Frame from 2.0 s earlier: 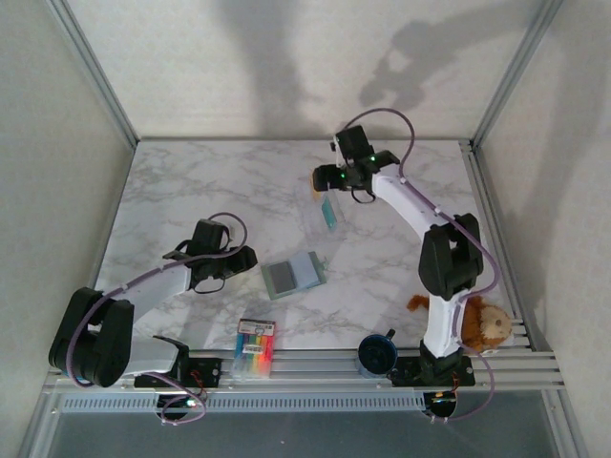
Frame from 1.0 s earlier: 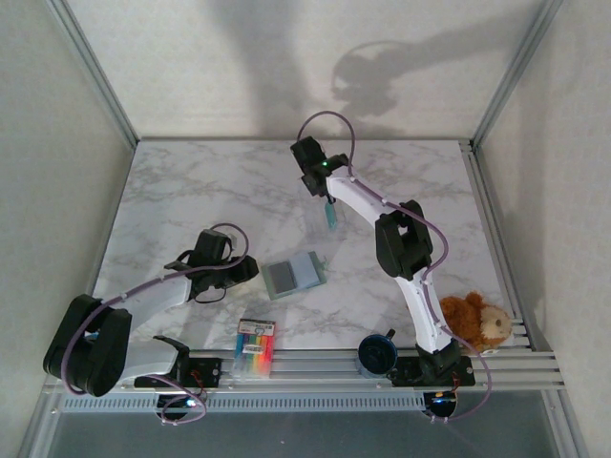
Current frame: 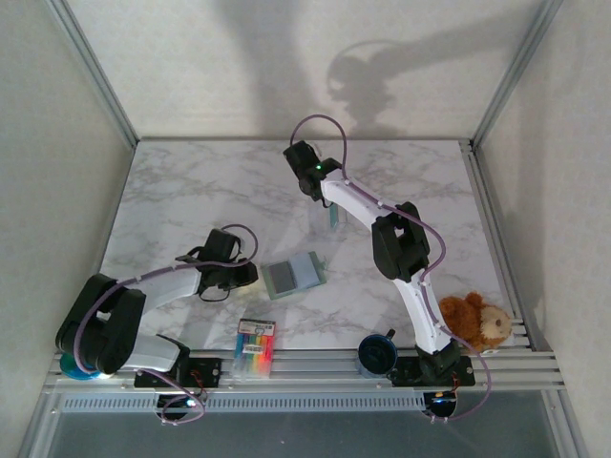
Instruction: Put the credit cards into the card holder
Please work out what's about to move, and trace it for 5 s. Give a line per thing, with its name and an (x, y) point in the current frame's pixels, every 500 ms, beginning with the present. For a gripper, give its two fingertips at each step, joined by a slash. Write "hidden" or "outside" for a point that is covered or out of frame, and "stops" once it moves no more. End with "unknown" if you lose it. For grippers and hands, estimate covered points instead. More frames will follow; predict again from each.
orange credit card: hidden hidden hidden (330, 194) (307, 259) (305, 276) (306, 274) stops
robot's left gripper: (249, 277)/(255, 275) (252, 276)/(257, 275) (262, 275)/(267, 273) (266, 271)/(271, 269) (265, 278)/(271, 277) (262, 284)/(267, 282) stops
robot's right gripper: (331, 176)/(336, 173) (330, 177)/(330, 177) (330, 180)/(330, 180) (333, 181)/(333, 181) (308, 255)/(308, 255) (307, 271)/(307, 271) (310, 266)/(310, 266) (307, 266)/(307, 266) (310, 262)/(310, 262) stops

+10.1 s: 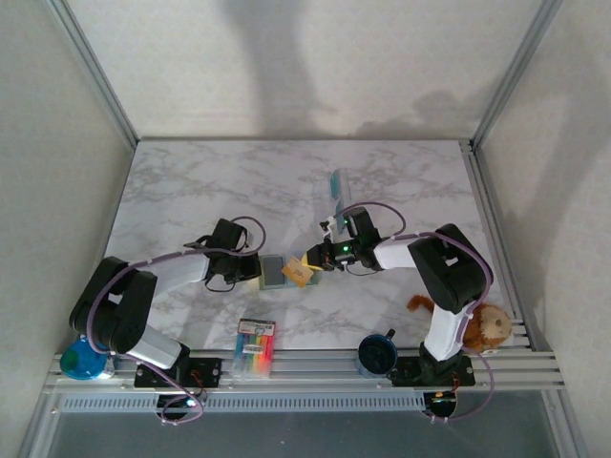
orange credit card: (297, 272) (299, 273) (299, 272) (298, 271) (295, 268) (291, 266) (288, 266) (290, 266) (285, 266) stops

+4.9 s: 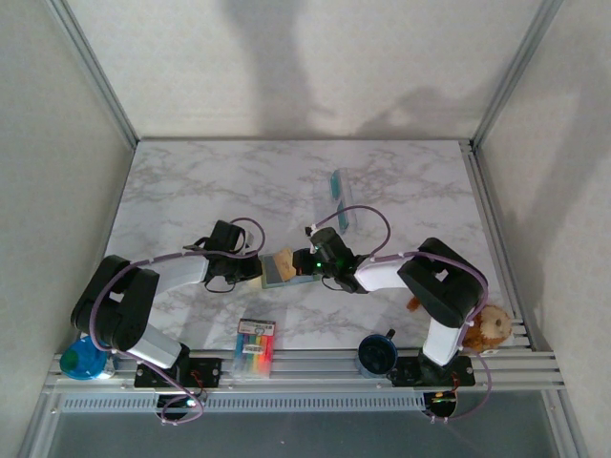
orange credit card: (285, 264) (282, 267) (281, 270) (282, 274) (282, 278) (279, 279) (276, 281) (279, 285) (277, 288) stops
green card holder wallet: (290, 267) (290, 270) (289, 274) (289, 277) (289, 280) (290, 281) (291, 282) (292, 287) (292, 292) stops
robot's left gripper: (260, 271)/(260, 271) (260, 271)/(260, 271) (260, 271)/(260, 271) (260, 273)/(261, 273) (259, 283)/(261, 283) (260, 287)/(262, 286) stops
robot's right gripper: (294, 258)/(294, 258) (291, 262)/(291, 262) (291, 268)/(294, 268) (292, 274)/(300, 275) (293, 281)/(297, 282) (290, 282)/(291, 282) (285, 285)/(287, 286) (288, 293)/(290, 293) (284, 297)/(289, 298) (282, 301)/(289, 302) (280, 301)/(290, 301)

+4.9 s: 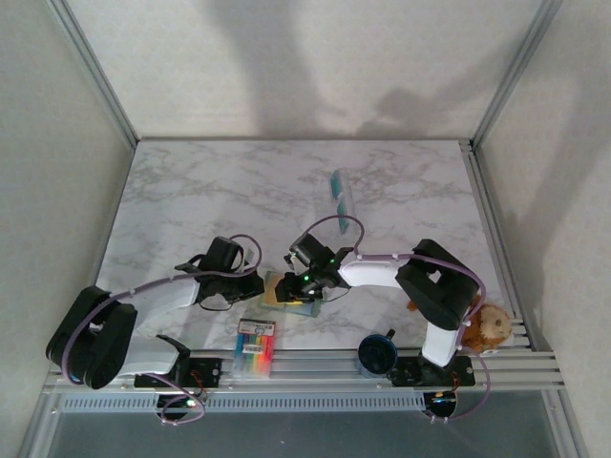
orange credit card: (276, 290) (279, 292) (279, 292) (281, 292) (289, 294) stops
green card holder wallet: (291, 294) (293, 294) (293, 294) (295, 294) (303, 293) stops
clear plastic card stand: (334, 203) (334, 203) (334, 203) (334, 203) (334, 203) (334, 203) (334, 203) (338, 205) (344, 206) (348, 207) (350, 207)
robot's left gripper: (263, 289)/(263, 289) (256, 276)/(260, 274) (253, 271)/(258, 269) (253, 270)/(258, 268) (251, 267)/(257, 265) (248, 266)/(256, 263) (232, 262)/(255, 255) (228, 265)/(251, 257) (225, 268)/(249, 261) stops
robot's right gripper: (278, 301)/(287, 302) (299, 293)/(314, 292) (328, 298)/(345, 296) (329, 298)/(343, 298) (343, 287)/(346, 287) (349, 229)/(372, 231) (333, 189)/(364, 187) (343, 185)/(371, 179) (350, 185)/(374, 177) (357, 184)/(372, 179) (362, 183)/(365, 182)

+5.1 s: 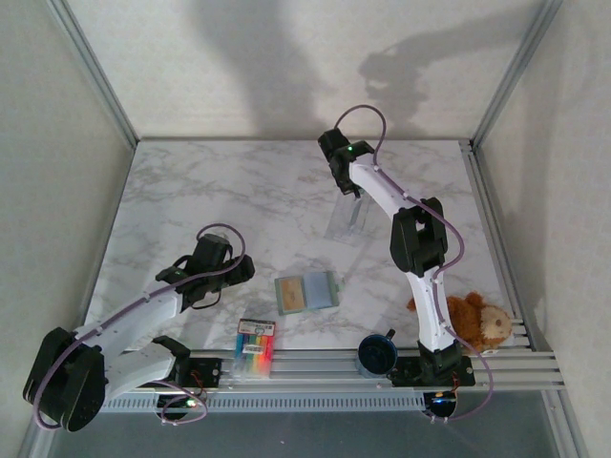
teal credit card: hidden hidden hidden (338, 209) (325, 216) (312, 218) (305, 215) (299, 217) (296, 227) (295, 253) (294, 279)
robot's left gripper: (224, 272)/(247, 265) (225, 273)/(248, 266) (237, 252)/(259, 245) (272, 234)/(288, 228) (293, 226)/(300, 220) (296, 221)/(298, 217) (294, 219)/(297, 215) (294, 219)/(295, 217) (292, 229)/(292, 229) (281, 281)/(281, 281) (287, 289)/(287, 289)
robot's right gripper: (363, 182)/(364, 181) (363, 182)/(363, 182) (365, 176)/(365, 176) (363, 199)/(363, 199) (333, 214)/(333, 214) (324, 218)/(324, 218) (315, 213)/(315, 213) (311, 217)/(311, 217) (310, 226)/(319, 233) (328, 273)/(344, 275) (334, 285)/(342, 286)

